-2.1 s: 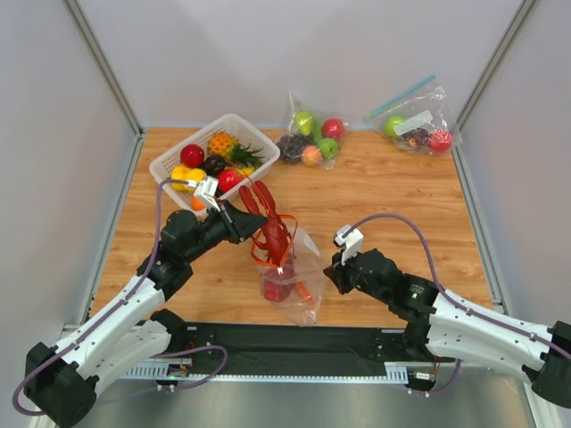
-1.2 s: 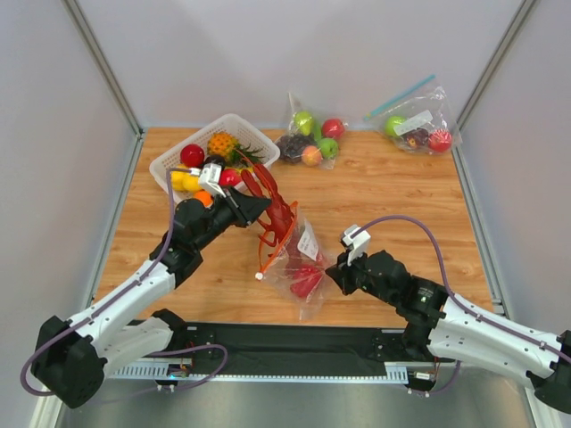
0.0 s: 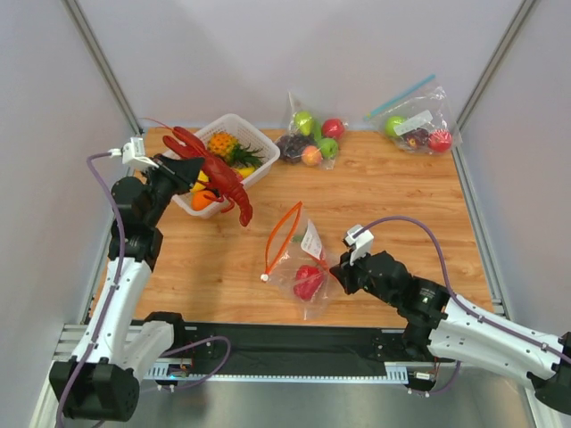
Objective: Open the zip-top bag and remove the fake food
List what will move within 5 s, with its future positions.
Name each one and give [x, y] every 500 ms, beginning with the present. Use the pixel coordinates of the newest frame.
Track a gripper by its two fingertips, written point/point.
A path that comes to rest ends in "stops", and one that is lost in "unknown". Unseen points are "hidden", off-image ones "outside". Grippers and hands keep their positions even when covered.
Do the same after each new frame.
red toy lobster: [219, 173] [210, 142] [225, 122] [234, 129] [238, 132] stops
clear bag with orange zipper: [301, 262] [300, 264] [297, 266] [297, 266] [297, 266] [298, 266] [299, 265] [303, 261] [308, 269] stops
orange toy carrot: [315, 256] [315, 255] [313, 255] [313, 255] [314, 255] [315, 255] [316, 255] [325, 256] [332, 261] [330, 263] [325, 260]
red toy bell pepper: [308, 282] [308, 284] [306, 284] [306, 284] [306, 284] [307, 284] [308, 284] [314, 286] [326, 294] [327, 298] [328, 293]
robot's left gripper: [200, 159]/[202, 158] [190, 128]/[192, 126] [213, 111]/[216, 109] [225, 120]/[227, 118] [224, 127]/[238, 120] [214, 133]/[237, 122] [192, 128]/[219, 119] [254, 195]/[268, 201] [262, 222]/[279, 227] [281, 241]/[294, 243] [294, 252]/[296, 252]

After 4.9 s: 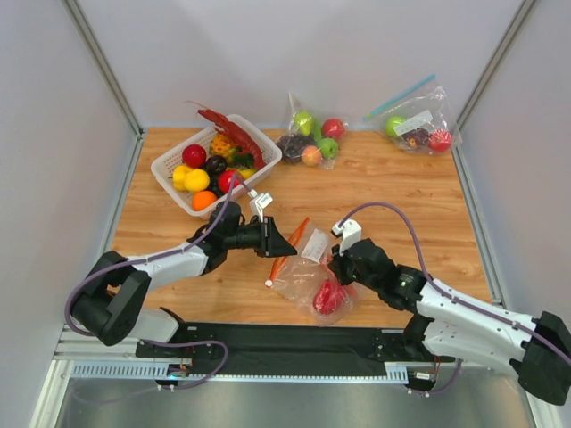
clear bag with orange zipper: [313, 272] [305, 253] [308, 246] [309, 243] [311, 244] [311, 244] [315, 246] [316, 247] [317, 249] [321, 251] [323, 251]
orange toy carrot: [328, 262] [301, 239] [303, 241] [305, 242] [306, 242] [306, 243] [308, 244] [310, 246] [313, 247] [319, 248] [319, 250]
red toy bell pepper: [329, 297] [315, 262] [322, 254] [326, 250] [326, 249] [326, 248] [327, 249] [329, 251] [331, 253] [333, 256] [335, 258]
robot's left gripper: [294, 251]/[297, 252] [291, 246]/[291, 246] [286, 240]/[286, 240] [291, 243]/[291, 243] [294, 241]/[294, 241] [284, 243]/[299, 247] [276, 240]/[285, 244] [280, 236]/[294, 241] [281, 235]/[297, 239] [292, 233]/[294, 233] [297, 233]/[297, 233]
robot's right gripper: [329, 265]/[329, 265] [317, 235]/[331, 229] [296, 259]/[312, 248] [283, 266]/[300, 256] [287, 261]/[299, 256] [296, 259]/[297, 259] [301, 262]/[301, 262] [301, 264]/[301, 264] stops

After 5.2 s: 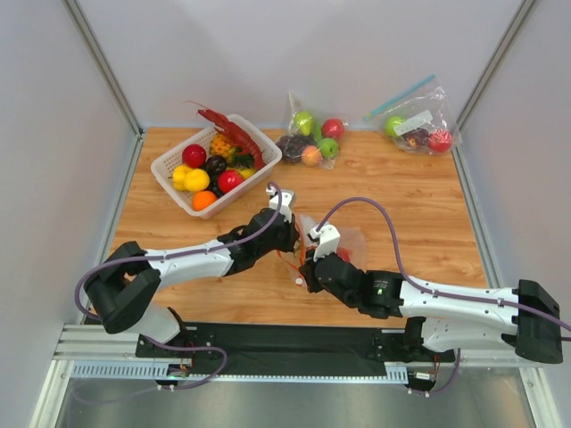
orange toy carrot: [319, 251] [309, 251] [294, 249] [256, 236] [240, 191] [240, 152] [253, 170] [240, 155] [239, 161] [242, 171] [243, 172]
robot's left gripper: [299, 235]/[299, 235] [291, 241]/[291, 241] [280, 231]/[280, 231] [251, 215]/[251, 215] [232, 163]/[232, 163] [238, 115]/[238, 115] [238, 142]/[238, 142] [227, 119]/[227, 119] [225, 128]/[225, 128] [225, 157]/[230, 157] [216, 137]/[246, 138]

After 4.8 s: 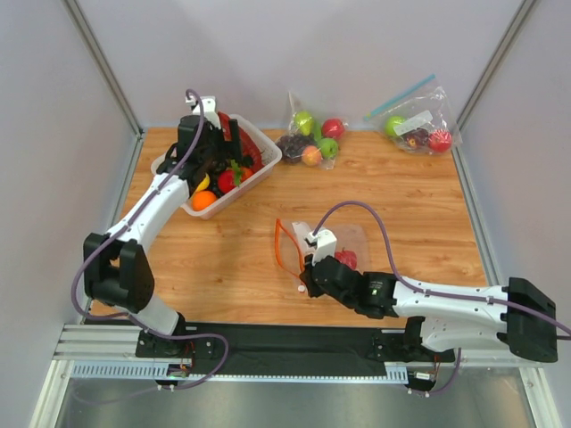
clear bag with orange zipper: [322, 254] [325, 250] [329, 253] [334, 257] stops
red toy bell pepper: [342, 262] [342, 262] [345, 264] [348, 266] [351, 267] [349, 264] [345, 261] [343, 260] [339, 262] [333, 263] [319, 265]
robot's left gripper: [213, 143]/[242, 143] [253, 181]/[266, 187] [292, 236]/[301, 243] [308, 253]/[316, 258] [311, 250]/[319, 255] [316, 253]/[324, 259] [322, 259]/[334, 269] [328, 248]/[343, 258] [334, 247]/[352, 258] [336, 249]/[351, 260] [317, 257]/[333, 269]
robot's right gripper: [301, 275]/[301, 275] [307, 269]/[307, 269] [310, 267]/[310, 267] [311, 275]/[332, 266] [347, 264]/[373, 263] [358, 270]/[362, 270] [353, 273]/[353, 273] [348, 275]/[348, 275] [344, 276]/[344, 276] [346, 275]/[346, 275] [356, 263]/[356, 263]

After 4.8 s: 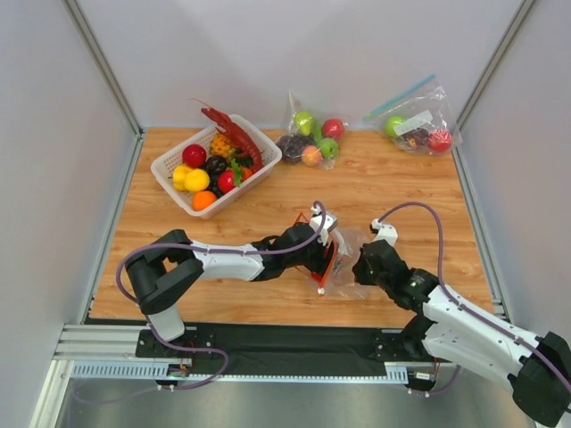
clear bag with orange zipper: [337, 259] [336, 257] [332, 255] [330, 252] [330, 249] [333, 247] [334, 247] [336, 250] stops
red toy bell pepper: [322, 265] [314, 266] [297, 270] [255, 241] [216, 190] [204, 169] [211, 177] [214, 181] stops
robot's left gripper: [323, 252]/[338, 264] [312, 253]/[327, 266] [295, 254]/[309, 268] [247, 231]/[262, 242] [200, 178]/[220, 179] [191, 159]/[211, 158] [203, 167]/[222, 168] [200, 170]/[226, 172] [191, 162]/[220, 164] [174, 182]/[206, 185] [168, 191]/[201, 194]
robot's right gripper: [354, 268]/[354, 268] [359, 258]/[359, 258] [359, 256]/[359, 256] [358, 255]/[358, 255] [355, 253]/[356, 253] [353, 254]/[353, 254] [353, 256]/[354, 256] [351, 258]/[362, 258] [349, 245]/[376, 244] [361, 211]/[392, 213] [374, 196]/[405, 201]

